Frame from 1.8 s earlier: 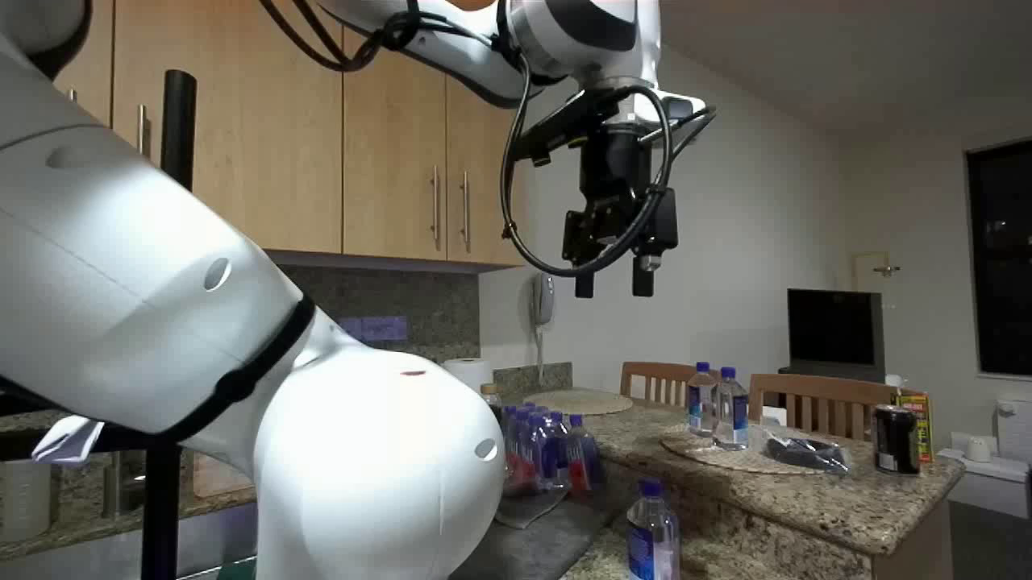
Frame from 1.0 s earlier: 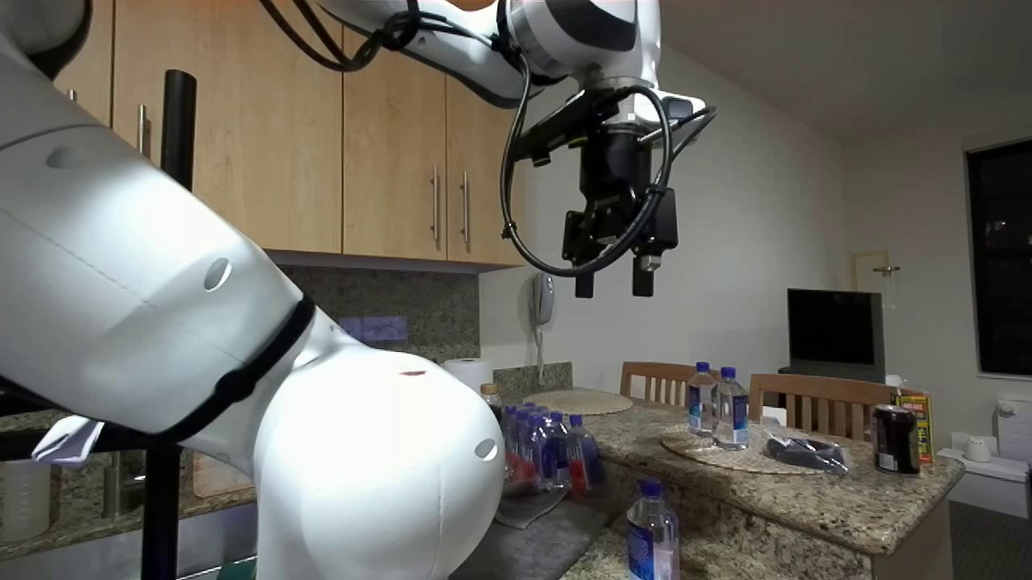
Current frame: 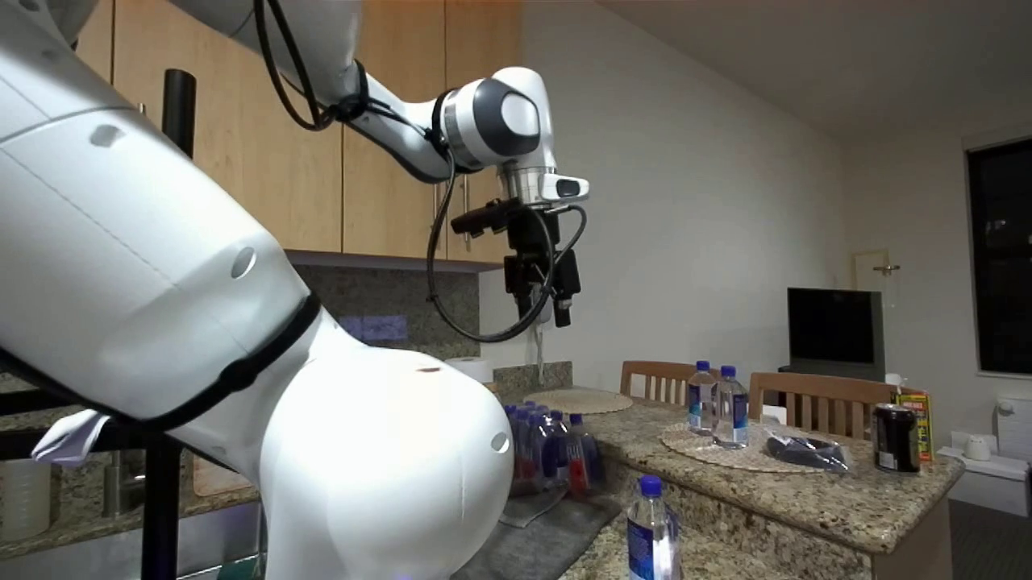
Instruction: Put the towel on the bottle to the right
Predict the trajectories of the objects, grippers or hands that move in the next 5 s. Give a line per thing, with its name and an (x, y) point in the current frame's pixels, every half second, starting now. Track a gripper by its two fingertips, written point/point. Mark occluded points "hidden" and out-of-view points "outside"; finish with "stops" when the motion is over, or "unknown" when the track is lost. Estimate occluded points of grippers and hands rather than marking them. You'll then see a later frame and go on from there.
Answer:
gripper: (563, 327)/(529, 323) (556, 373)/(527, 366) (556, 379)/(525, 371) (560, 432)/(524, 418) (582, 460)/(546, 449) (558, 524)/(523, 510) (551, 549)/(519, 533) (570, 544)/(541, 525) (577, 558)/(549, 537) (571, 562)/(545, 541) (558, 560)/(546, 549)

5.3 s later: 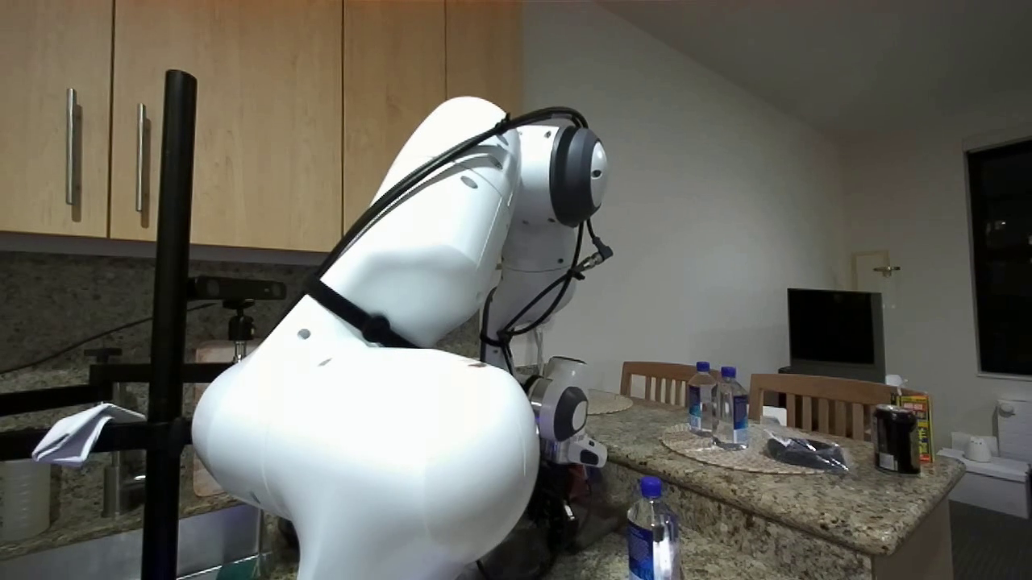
gray towel: (526, 536) (521, 531) (521, 514) (527, 498) (546, 476) (567, 437) (581, 420) (613, 449) (640, 464) (661, 470) (662, 489)
gripper: (549, 556)/(544, 551) (529, 529)/(526, 525) (529, 472)/(527, 469) (529, 433)/(527, 430) (545, 403)/(543, 400) (562, 364)/(559, 362) (575, 339)/(573, 337) (609, 367)/(608, 365) (641, 370)/(640, 368) (659, 384)/(658, 381) (660, 407)/(659, 404)

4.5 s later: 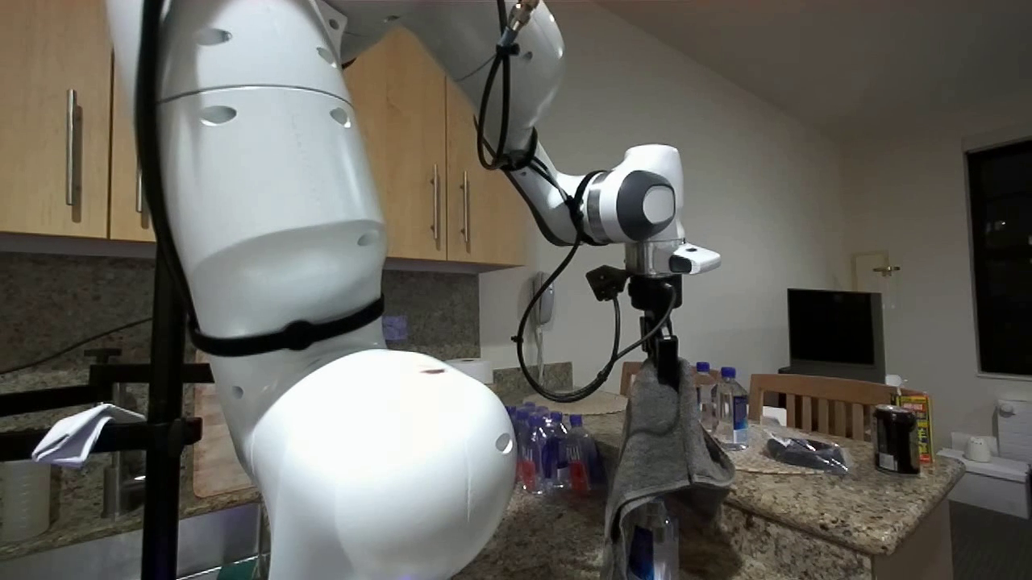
gray towel: (663, 470) (662, 490) (660, 510) (663, 524) (670, 526) (668, 530) (656, 536) (648, 539) stops
gripper: (660, 385)/(658, 382) (660, 409)/(659, 406) (656, 440)/(655, 437) (659, 453)/(658, 450) (676, 453)/(675, 450) (679, 471)/(679, 468) (688, 494)/(688, 489) (675, 508)/(676, 503) (669, 520)/(671, 504) (667, 524)/(670, 492) (686, 493)/(682, 461)

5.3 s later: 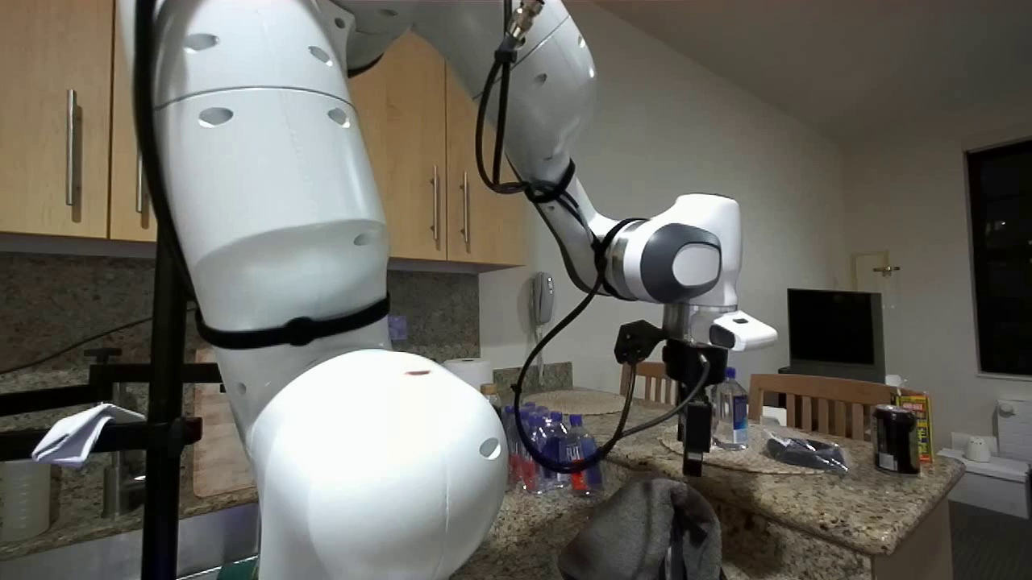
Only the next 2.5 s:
gripper: (691, 474)/(685, 443) (664, 442)/(656, 417) (617, 412)/(604, 398) (601, 404)/(577, 394) (594, 395)/(560, 386) (594, 395)/(560, 387)

